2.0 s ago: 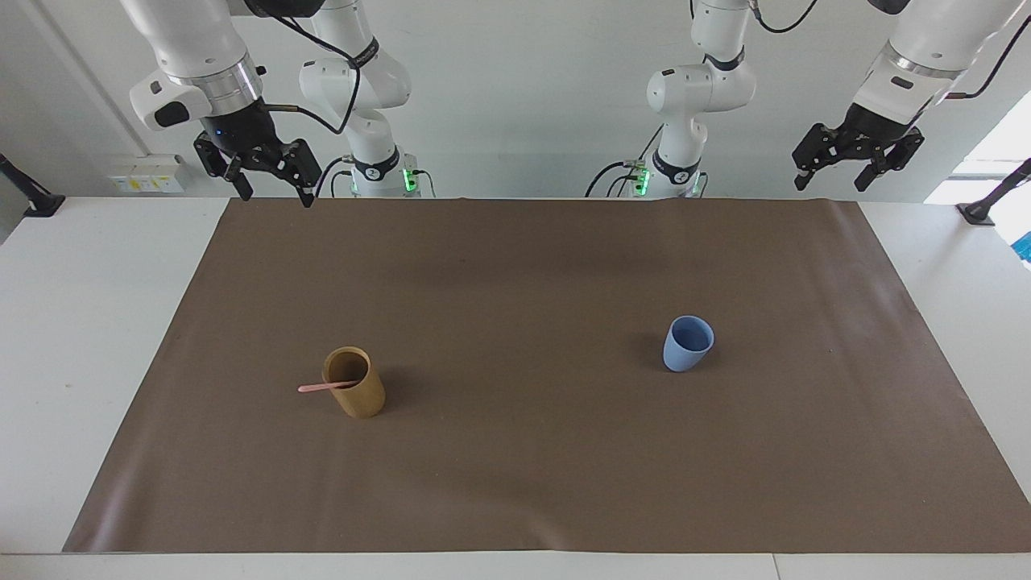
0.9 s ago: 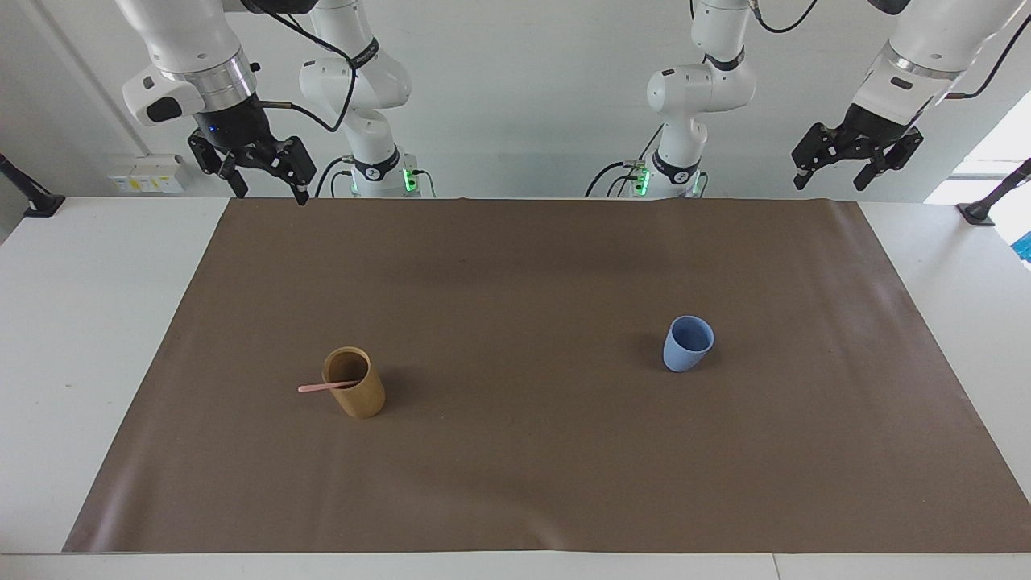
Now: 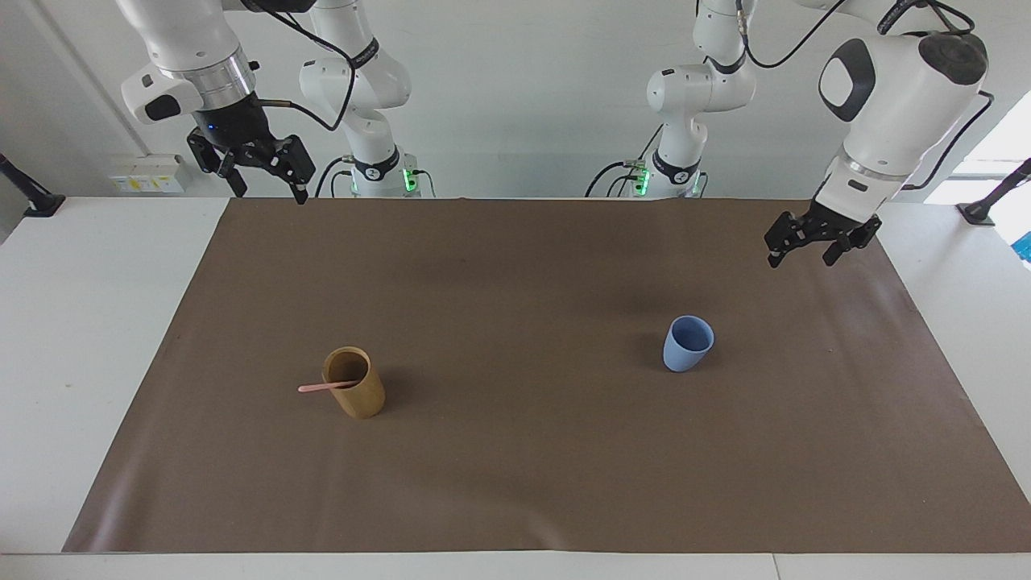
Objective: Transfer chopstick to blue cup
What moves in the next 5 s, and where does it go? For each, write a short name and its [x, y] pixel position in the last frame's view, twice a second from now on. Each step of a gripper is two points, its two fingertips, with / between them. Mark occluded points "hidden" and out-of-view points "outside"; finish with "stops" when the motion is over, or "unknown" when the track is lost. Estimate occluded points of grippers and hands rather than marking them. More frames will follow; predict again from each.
blue cup: [688, 343] [688, 343] [688, 343] [688, 343] [685, 346] [594, 319] [555, 319] [529, 336] stops
pink chopstick: [329, 385] [329, 385] [329, 385] [329, 385] [329, 385] [329, 385] [329, 386] [330, 387] [329, 375] [332, 321] [387, 302]
robot's left gripper: [777, 264]/[829, 262] [732, 330]/[778, 324] [696, 350]/[739, 345] [700, 351]/[716, 349] [701, 350]/[703, 350] [612, 323]/[615, 323] [569, 325]/[571, 326] [546, 341]/[548, 341] [539, 344]/[559, 344] [582, 328]/[632, 324] [688, 287]/[743, 285]
robot's right gripper: [244, 192]/[301, 199] [245, 196]/[302, 202] [246, 209]/[303, 215] [248, 230]/[306, 236] [262, 318]/[317, 319] [286, 368]/[329, 368] [295, 387]/[325, 386] [308, 392]/[313, 392] [307, 379]/[313, 379] [291, 309]/[297, 309] [367, 292]/[373, 291]

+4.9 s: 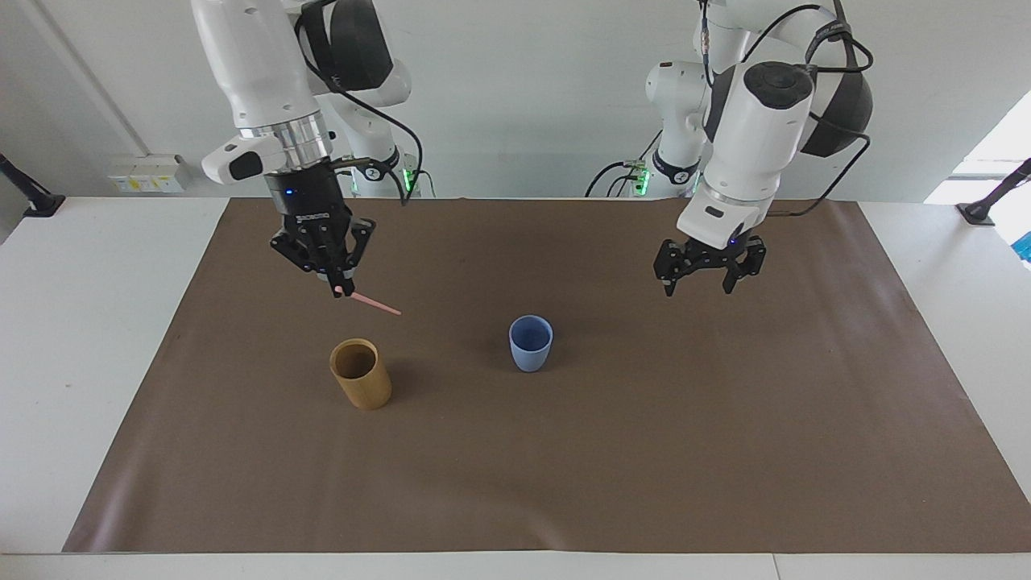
pink chopstick: [367, 301] [487, 303] [507, 303] [521, 320] [522, 324] [525, 347] [532, 353] stops
robot's left gripper: [672, 293]/[726, 291] [756, 261]/[813, 263] [797, 220]/[855, 225] [794, 207]/[851, 211] [792, 206]/[848, 209] [788, 205]/[844, 209] [795, 192]/[851, 195] stops
robot's right gripper: [341, 294]/[347, 293] [468, 294]/[474, 293] [497, 301]/[502, 300] [512, 313]/[517, 312] [512, 316]/[518, 314] [511, 313]/[530, 308] [441, 286]/[498, 275] [325, 231]/[382, 230] [265, 205]/[325, 210] [259, 206]/[316, 210] [263, 213]/[321, 216]

